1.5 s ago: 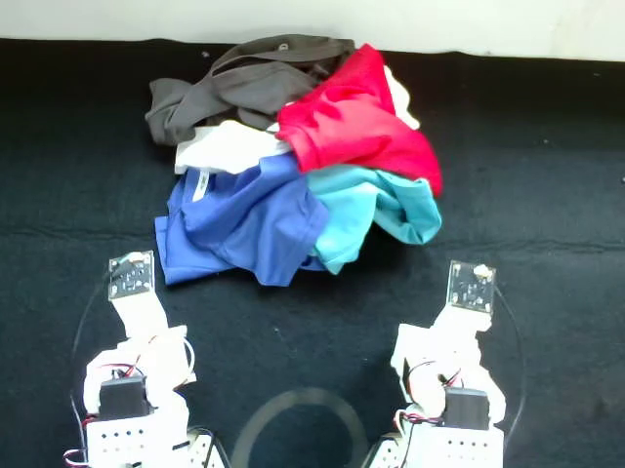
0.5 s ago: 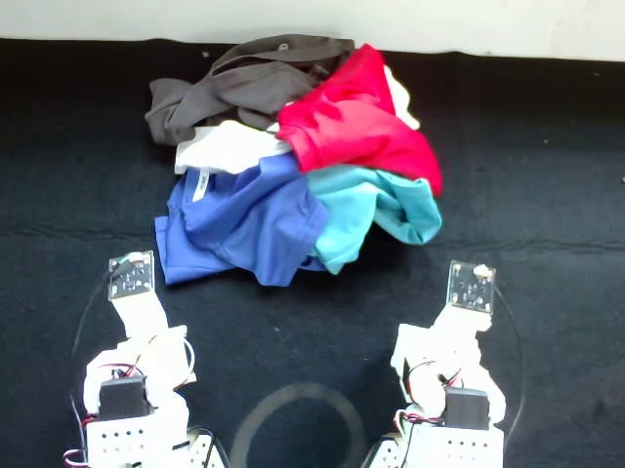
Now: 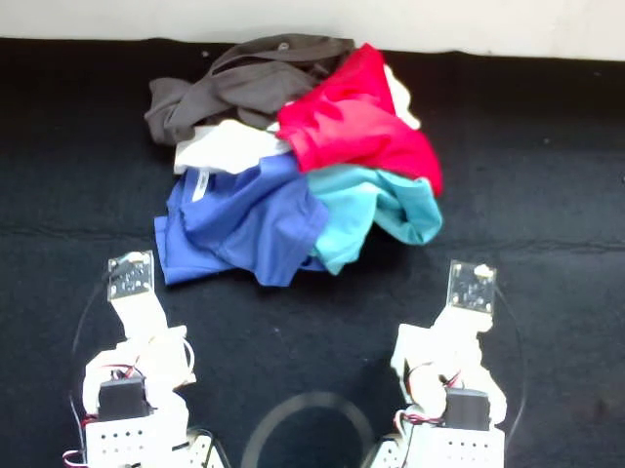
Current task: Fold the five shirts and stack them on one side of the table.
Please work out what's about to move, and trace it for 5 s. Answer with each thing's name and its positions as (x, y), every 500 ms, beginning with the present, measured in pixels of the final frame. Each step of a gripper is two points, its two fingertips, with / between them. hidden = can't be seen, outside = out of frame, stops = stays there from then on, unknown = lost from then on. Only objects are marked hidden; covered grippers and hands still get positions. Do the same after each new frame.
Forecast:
red shirt: (359, 125) (359, 125) (359, 125) (359, 125) (359, 125) (333, 132) (288, 145) (133, 191) (60, 214) stops
blue shirt: (243, 221) (243, 221) (243, 221) (243, 221) (243, 221) (230, 222) (208, 224) (97, 258) (40, 276) (33, 278) (29, 281)
turquoise shirt: (369, 208) (369, 208) (369, 208) (369, 208) (369, 208) (329, 210) (263, 214) (92, 266) (15, 292) (17, 292) (15, 301)
white printed shirt: (295, 135) (295, 135) (295, 135) (295, 135) (295, 135) (300, 134) (309, 133) (300, 143) (295, 148) stops
left gripper: (156, 330)/(166, 328) (168, 308)/(181, 304) (179, 287)/(196, 280) (212, 241)/(247, 237) (250, 189)/(308, 189) (238, 164)/(285, 166) (191, 157)/(208, 159) (61, 231)/(64, 225) (0, 274)/(0, 256) (0, 285)/(0, 253) (54, 196)/(101, 166)

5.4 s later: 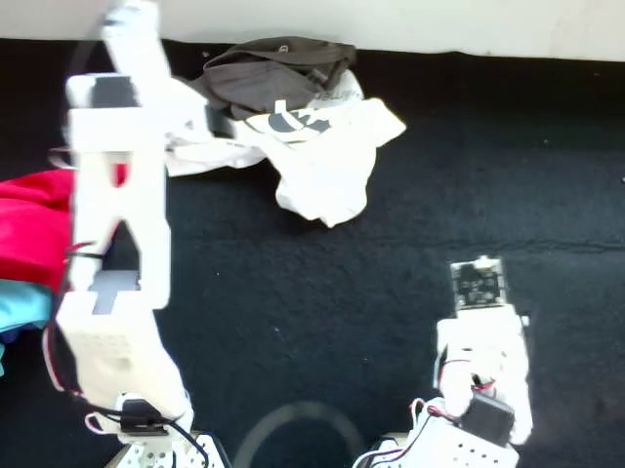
white printed shirt: (295, 148) (295, 148) (262, 156) (106, 177) (82, 213) (59, 249) (41, 278) stops
dark gray shirt: (248, 86) (248, 86) (248, 86) (244, 108) (244, 108) (244, 108) (244, 108) (244, 108) (244, 108) (242, 114) (230, 137)
left gripper: (168, 142)/(234, 133) (258, 162)/(316, 170) (201, 135)/(213, 135) (12, 160)/(23, 152) outside outside outside (98, 138)/(145, 111) (186, 115)/(238, 103) (198, 112)/(210, 110) (176, 101)/(188, 100)
right gripper: (471, 333)/(481, 333) (488, 333)/(499, 333) (488, 333)/(499, 333) (488, 333)/(499, 333) (488, 333)/(499, 333) (488, 333)/(499, 333) (488, 333)/(499, 333) (488, 333)/(499, 333) (488, 333)/(499, 333) (489, 333)/(499, 333) (489, 329)/(500, 329)

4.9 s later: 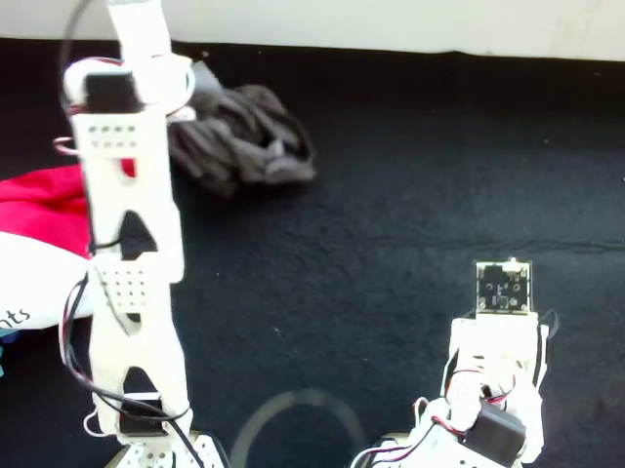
dark gray shirt: (227, 133) (243, 156) (259, 179) (275, 203) (233, 251) (225, 259) (221, 259) (252, 253) (294, 246) (333, 247) (343, 258)
left gripper: (174, 101)/(186, 99) (185, 102)/(198, 102) (196, 102)/(210, 105) (207, 102)/(223, 107) (136, 171)/(146, 168) (93, 207)/(101, 201) (86, 211)/(94, 205) (138, 212)/(148, 210) (203, 207)/(214, 209) (234, 219)/(254, 225) (212, 247)/(246, 255)
right gripper: (490, 332)/(501, 332) (485, 313)/(497, 313) (480, 293)/(494, 293) (475, 273)/(490, 273) (420, 286)/(441, 278) (346, 296)/(374, 279) (297, 287)/(326, 265) (347, 255)/(365, 244) (414, 223)/(425, 220) (469, 209)/(481, 208) (467, 219)/(482, 218)

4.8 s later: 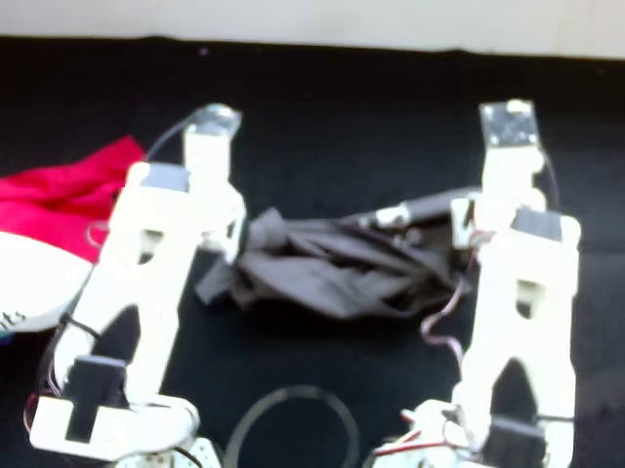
dark gray shirt: (342, 258) (344, 258) (347, 257) (342, 250) (332, 237) (322, 223) (303, 203) (280, 199) (274, 200) (275, 200) (291, 200)
left gripper: (207, 250)/(240, 257) (219, 244)/(255, 251) (230, 239)/(270, 245) (229, 222)/(259, 226) (224, 185)/(238, 189) (207, 164)/(219, 168) (170, 159)/(182, 161) (114, 163)/(125, 162) (105, 168)/(116, 167) (106, 172)/(116, 171) (118, 183)/(129, 182)
right gripper: (469, 216)/(481, 216) (465, 224)/(483, 221) (462, 231)/(486, 225) (430, 260)/(458, 249) (381, 294)/(410, 277) (366, 271)/(386, 262) (376, 201)/(392, 198) (309, 245)/(335, 230) (253, 292)/(280, 271) (265, 285)/(279, 274) (338, 222)/(349, 217)

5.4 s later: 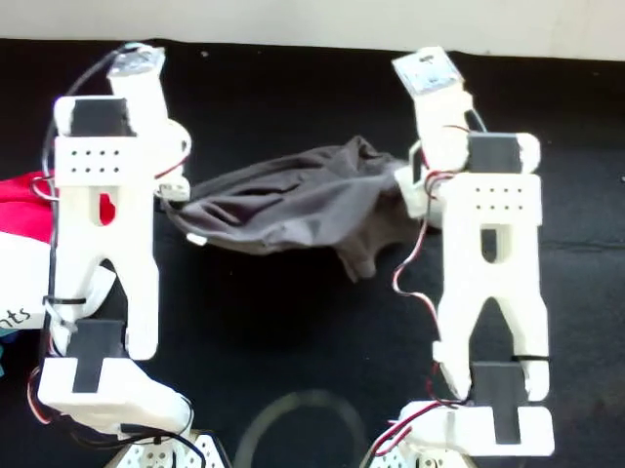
dark gray shirt: (322, 203) (320, 217) (318, 232) (314, 244) stops
left gripper: (168, 197)/(180, 197) (174, 226)/(192, 233) (179, 255)/(205, 269) (171, 279)/(203, 296) (152, 283)/(184, 289) (146, 292)/(174, 302) (152, 297)/(173, 305) (158, 301)/(172, 308) (154, 302)/(173, 308) (148, 301)/(174, 308) (143, 300)/(176, 308)
right gripper: (414, 191)/(426, 187) (414, 222)/(427, 218) (415, 254)/(427, 248) (415, 279)/(428, 273) (415, 276)/(428, 270) (415, 275)/(428, 269) (415, 284)/(432, 277) (416, 293)/(437, 285) (414, 306)/(434, 298) (412, 321)/(430, 313) (410, 335)/(426, 328)

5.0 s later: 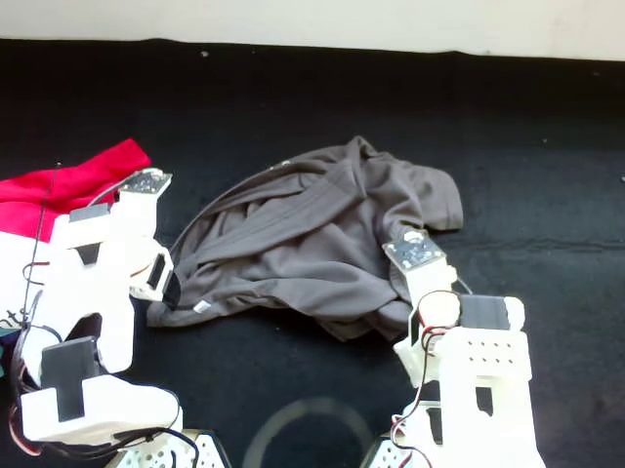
dark gray shirt: (314, 244) (314, 244) (314, 240) (313, 234) stops
left gripper: (143, 300)/(176, 308) (154, 303)/(173, 309) (156, 288)/(170, 293) (153, 262)/(166, 265) (150, 246)/(164, 249) (150, 246)/(164, 249) (150, 246)/(164, 249) (149, 250)/(163, 253) (147, 256)/(161, 259) (146, 261)/(159, 264) (147, 262)/(160, 265)
right gripper: (410, 335)/(426, 328) (410, 335)/(426, 328) (410, 311)/(427, 304) (410, 272)/(429, 264) (417, 241)/(443, 235) (437, 275)/(460, 259) (399, 289)/(424, 279) (393, 286)/(415, 278) (398, 280)/(415, 272) (404, 273)/(418, 266) (414, 263)/(428, 259)

